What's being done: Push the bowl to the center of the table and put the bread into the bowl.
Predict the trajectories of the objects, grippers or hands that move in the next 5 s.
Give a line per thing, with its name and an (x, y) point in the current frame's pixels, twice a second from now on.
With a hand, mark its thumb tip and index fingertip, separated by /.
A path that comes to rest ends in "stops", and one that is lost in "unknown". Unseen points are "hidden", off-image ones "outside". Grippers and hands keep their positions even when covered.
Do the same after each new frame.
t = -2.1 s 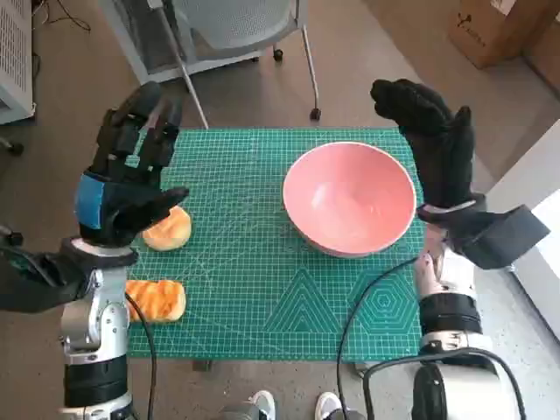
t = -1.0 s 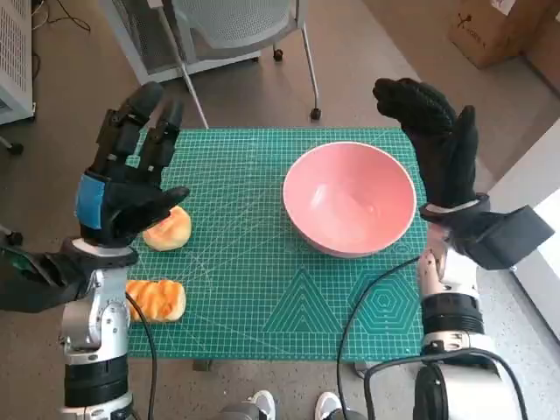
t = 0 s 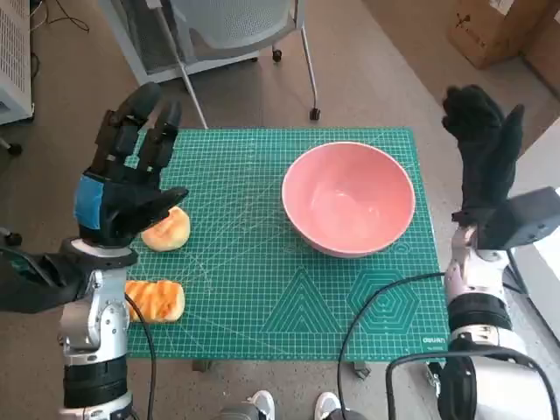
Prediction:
pink bowl: (349, 199) (349, 199) (341, 202) (316, 209) (299, 213) (292, 217) stops
hand on the left: (185, 192)/(175, 103) (186, 191)/(174, 102) (185, 190)/(173, 101) (181, 196)/(167, 109) (173, 198)/(156, 110) (170, 195)/(151, 110) (166, 194)/(145, 110) (160, 202)/(135, 111) (157, 246)/(144, 148) (152, 294)/(167, 198) (146, 329)/(179, 240)
hand on the right: (521, 106)/(452, 90) (491, 128)/(433, 126) (449, 144)/(399, 150) (413, 147)/(367, 156) (391, 141)/(346, 152) (390, 133)/(344, 145) (431, 113)/(374, 120) (471, 82)/(394, 74) (467, 78)/(380, 66) (451, 80)/(365, 69) (441, 82)/(355, 71)

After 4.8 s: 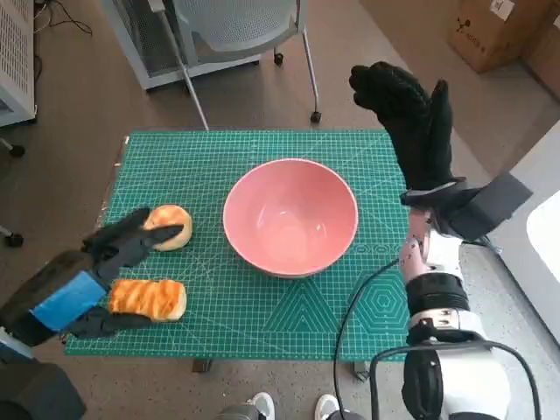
long ridged bread: (146, 301) (146, 301) (146, 301) (146, 301) (148, 303) (151, 292) (176, 257) (233, 216) (271, 202) (283, 212) (283, 234)
hand on the left: (150, 322)/(181, 228) (140, 339)/(177, 257) (135, 345)/(168, 271) (141, 331)/(170, 274) (144, 325)/(171, 277) (145, 314)/(175, 267) (167, 279)/(204, 230) (218, 233)/(260, 187) (256, 217)/(297, 177) (267, 228)/(309, 182) (260, 233)/(307, 169)
hand on the right: (442, 81)/(356, 71) (440, 82)/(353, 70) (441, 82)/(353, 70) (445, 83)/(355, 69) (448, 84)/(357, 70) (449, 86)/(358, 71) (447, 88)/(357, 73) (444, 90)/(354, 76) (453, 95)/(364, 80) (464, 102)/(375, 85) (463, 103)/(376, 85)

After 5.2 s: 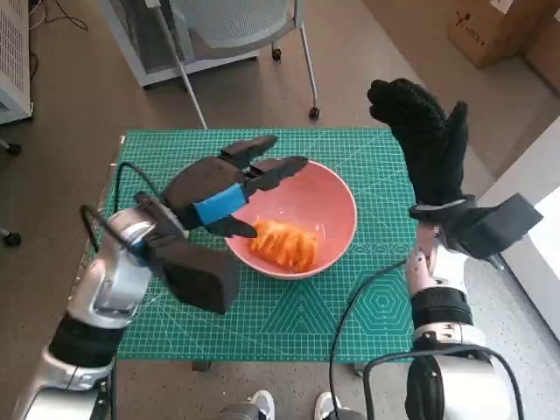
long ridged bread: (283, 244) (290, 236) (297, 227) (298, 227) (295, 231) stops
round bread bun: hidden hidden (167, 228) (167, 228) (167, 228) (167, 228) (167, 228) (167, 228) hidden (163, 185) (209, 186)
hand on the left: (255, 234)/(305, 161) (209, 246)/(244, 164) (162, 258)/(184, 168) (153, 261)/(168, 176) (168, 254)/(185, 180) (177, 244)/(197, 180) (181, 243)/(199, 195) (177, 242)/(192, 213) (170, 237)/(182, 211) (169, 210)/(190, 182) (213, 207)/(239, 182)
hand on the right: (462, 102)/(375, 85) (456, 103)/(370, 87) (450, 104)/(364, 89) (445, 101)/(359, 87) (449, 97)/(360, 83) (460, 97)/(370, 82) (468, 97)/(378, 82) (466, 99)/(378, 83) (458, 100)/(369, 86) stops

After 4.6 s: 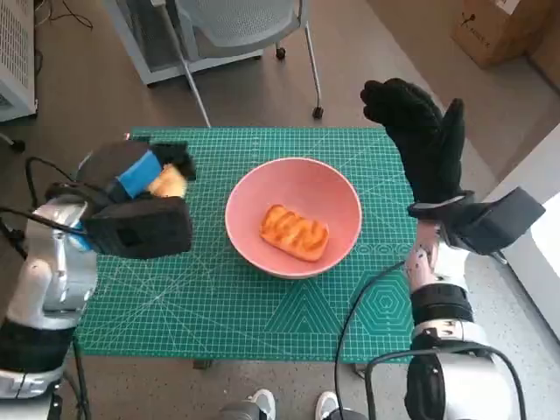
round bread bun: (163, 185) (220, 186) (278, 188) (281, 200) (303, 196) (305, 199) (307, 202) stops
hand on the left: (169, 205)/(192, 177) (224, 208)/(251, 183) (280, 211)/(311, 190) (278, 224)/(320, 181) (271, 229)/(322, 164) (244, 211)/(257, 121) (217, 193)/(192, 78) (201, 187)/(161, 58) (203, 194)/(175, 67) (210, 195)/(182, 70) (213, 196)/(186, 71)
hand on the right: (458, 101)/(368, 86) (457, 101)/(368, 86) (457, 101)/(367, 87) (461, 102)/(372, 87) (459, 101)/(370, 85) (459, 97)/(367, 80) (459, 93)/(365, 74) (457, 89)/(361, 69) (456, 87)/(359, 67) stops

